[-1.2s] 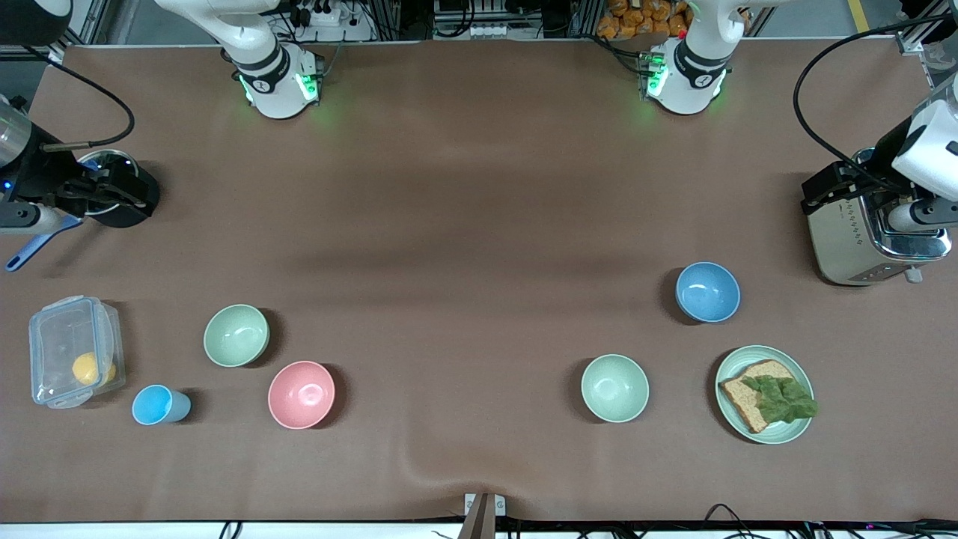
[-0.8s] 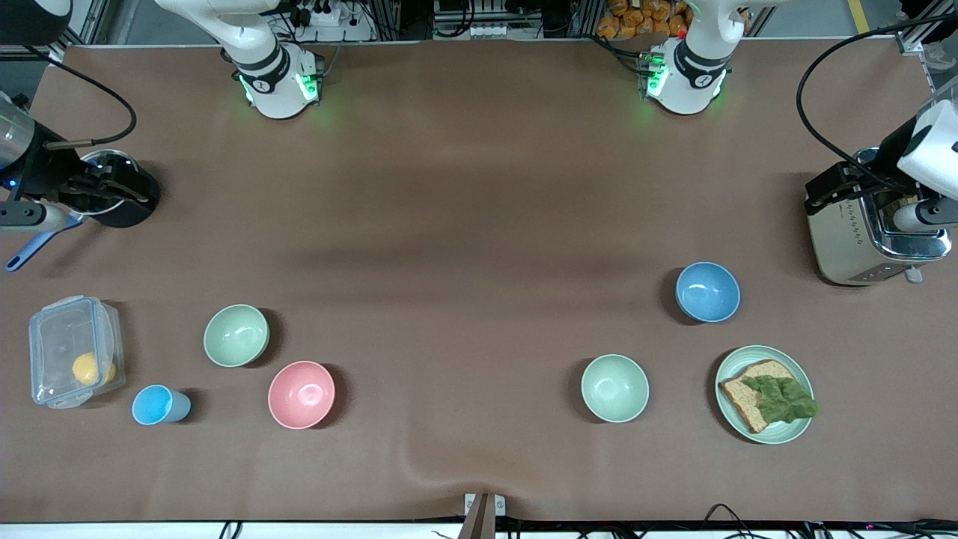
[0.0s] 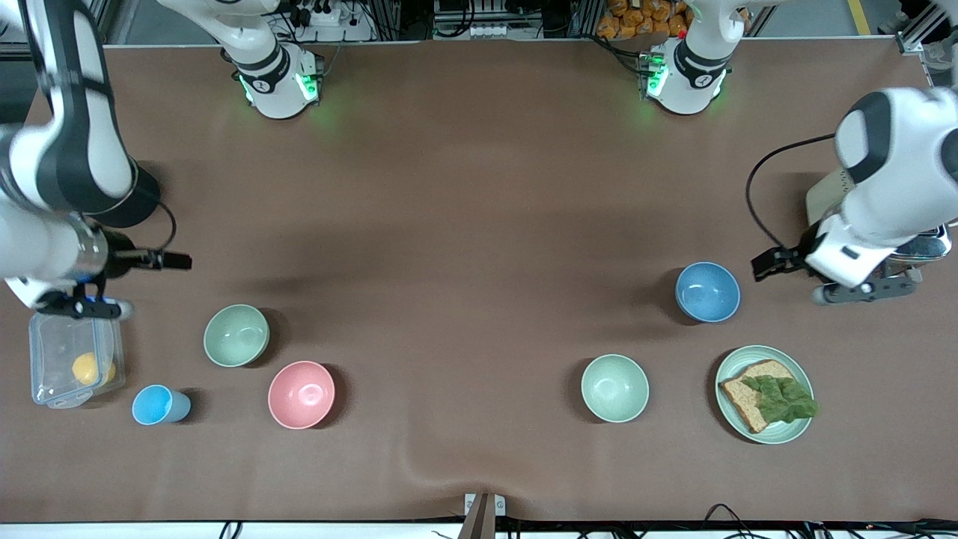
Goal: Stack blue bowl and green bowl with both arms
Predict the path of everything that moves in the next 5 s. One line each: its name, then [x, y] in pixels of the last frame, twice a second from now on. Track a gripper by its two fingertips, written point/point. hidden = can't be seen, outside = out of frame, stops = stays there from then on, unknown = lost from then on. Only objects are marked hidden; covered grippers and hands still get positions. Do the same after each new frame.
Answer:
green bowl: [237, 335] [237, 335] [237, 335] [241, 336] [255, 333] [275, 327] [330, 333] [409, 334] [474, 329] stops
blue bowl: [707, 292] [707, 292] [707, 292] [704, 292] [699, 296] [693, 304] [675, 303] [648, 301] [619, 299] [591, 294] [574, 299]
robot's left gripper: [757, 278]/[806, 273] [728, 293]/[771, 289] [719, 300]/[759, 295] [723, 300]/[744, 297] [727, 302]/[730, 302] [721, 307]/[723, 307] [709, 306]/[711, 306] [681, 301]/[683, 301] [649, 298]/[651, 298] [617, 291]/[619, 291] [606, 297]/[608, 296]
robot's right gripper: [142, 260]/[189, 264] [169, 306]/[209, 311] [193, 323]/[228, 328] [213, 331]/[229, 333] [226, 332]/[228, 333] [245, 321]/[246, 321] [305, 325]/[307, 325] [396, 333]/[397, 334] [452, 319]/[454, 320] [442, 325]/[456, 335] [412, 322]/[430, 357]

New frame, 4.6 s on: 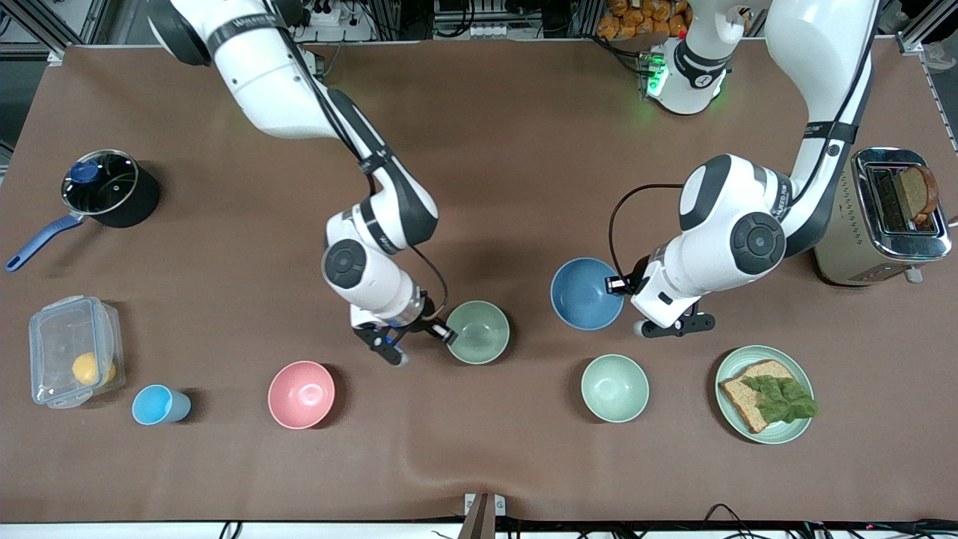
blue bowl: [587, 293] [571, 300] [536, 309] [508, 318] [487, 323] [480, 328] stops
robot's left gripper: [616, 292]/[618, 291] [600, 297]/[602, 297] [566, 308]/[568, 307] [536, 318]/[538, 318] [516, 323]/[519, 323] [507, 329]/[509, 329] [507, 329]/[510, 329] [502, 329]/[511, 328] [487, 333]/[525, 332] [569, 333]/[615, 326] [701, 292]/[755, 285]
robot's right gripper: [435, 326]/[452, 339] [413, 322]/[430, 358] [418, 329]/[428, 367] [422, 331]/[431, 368] [423, 331]/[432, 368] [424, 331]/[432, 368] [431, 330]/[440, 366] [431, 331]/[440, 366] [431, 332]/[441, 368] [411, 336]/[429, 370] [342, 331]/[372, 360]

